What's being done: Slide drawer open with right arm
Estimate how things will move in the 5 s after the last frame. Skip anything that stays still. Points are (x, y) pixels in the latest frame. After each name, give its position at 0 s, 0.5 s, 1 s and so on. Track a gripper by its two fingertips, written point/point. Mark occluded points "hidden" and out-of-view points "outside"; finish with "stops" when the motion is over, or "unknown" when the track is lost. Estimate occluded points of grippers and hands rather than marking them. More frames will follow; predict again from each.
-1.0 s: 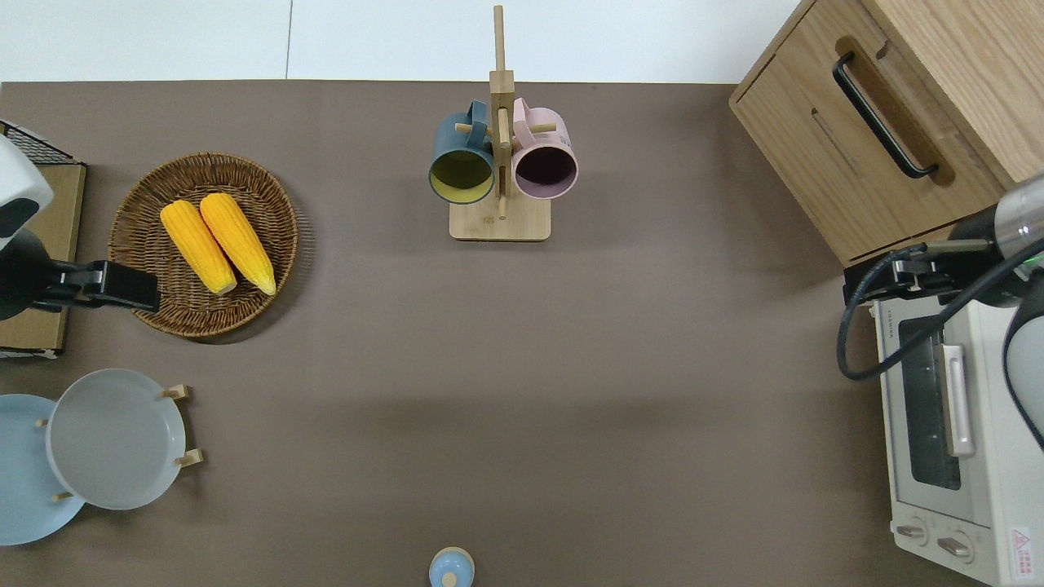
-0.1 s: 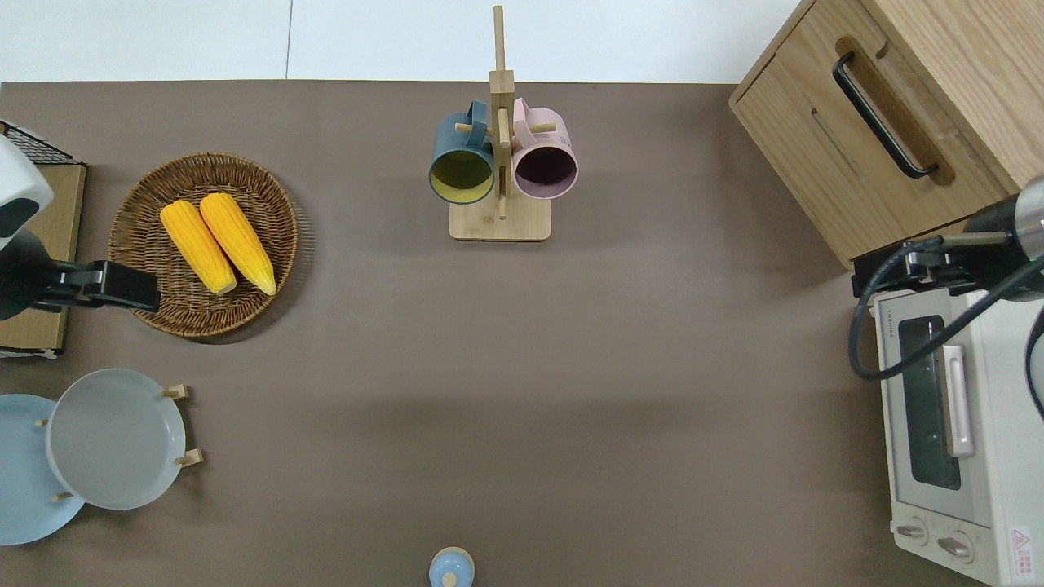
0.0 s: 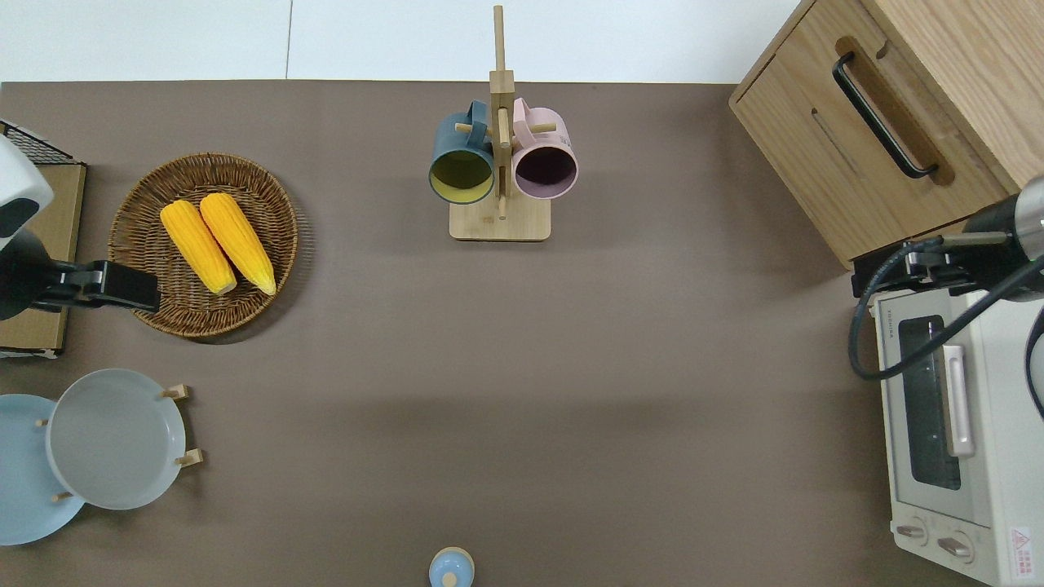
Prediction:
right gripper: (855, 269)/(856, 290) (855, 269)/(856, 290) (853, 269)/(855, 290) (839, 270)/(841, 293) (810, 270)/(814, 293) (796, 245)/(801, 268) (850, 183)/(855, 201) (865, 133)/(869, 148) (868, 109)/(868, 122) (883, 100)/(877, 113) (894, 105)/(887, 118)

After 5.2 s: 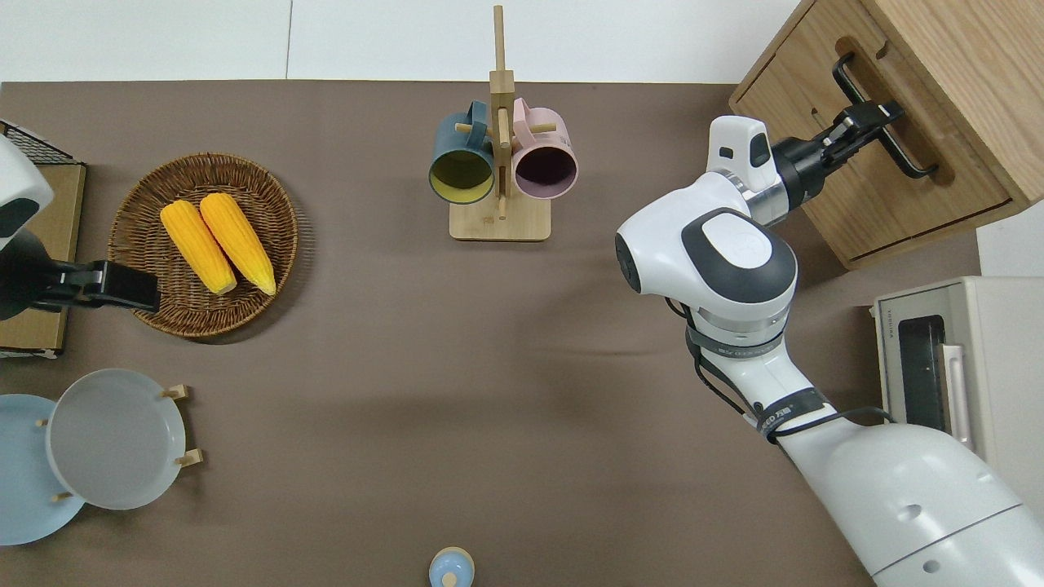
wooden drawer with black handle: (976, 70) (976, 70) (941, 88) (884, 120) (831, 152) (813, 161) stops
right gripper: (899, 108)/(891, 121) (893, 112)/(885, 124) (854, 134)/(847, 145) (791, 170)/(784, 181) (731, 206)/(726, 217) (712, 216)/(707, 228) (710, 213)/(705, 225) (698, 208)/(694, 222) (688, 230)/(687, 244) (685, 259)/(687, 272) (762, 276)/(765, 295)

